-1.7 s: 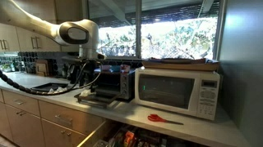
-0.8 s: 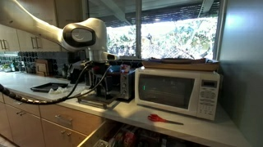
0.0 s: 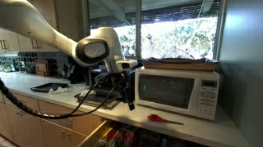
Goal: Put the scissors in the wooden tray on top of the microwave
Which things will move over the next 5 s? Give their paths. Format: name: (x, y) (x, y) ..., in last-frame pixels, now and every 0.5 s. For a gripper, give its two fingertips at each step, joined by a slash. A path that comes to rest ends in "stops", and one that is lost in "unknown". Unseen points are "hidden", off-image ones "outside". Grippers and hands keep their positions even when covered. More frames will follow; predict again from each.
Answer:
gripper: (133, 109)/(126, 103) (155, 110)/(149, 102) (157, 109)/(153, 100) (148, 113)/(149, 101) (146, 119)/(148, 107) (146, 123)/(148, 111) (150, 120)/(151, 116) (150, 119)/(150, 119) (150, 122)/(151, 119) (152, 122)/(152, 121) (151, 120)/(151, 119)

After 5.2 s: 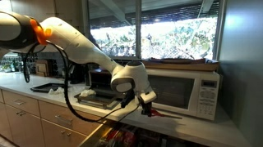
red-handled scissors: (163, 114) (167, 91) (174, 66) (178, 53) (180, 49) (181, 44) (195, 53) (207, 61) (198, 56) (187, 59) (185, 62)
gripper: (150, 116)/(150, 116) (151, 97)/(151, 96) (159, 77)/(159, 77) (165, 40)/(165, 39) (165, 42)/(165, 42) (163, 44)/(163, 43) (178, 57)/(179, 56) (194, 69)/(194, 69) (187, 62)/(187, 62) (175, 62)/(175, 61) (175, 63)/(174, 56)

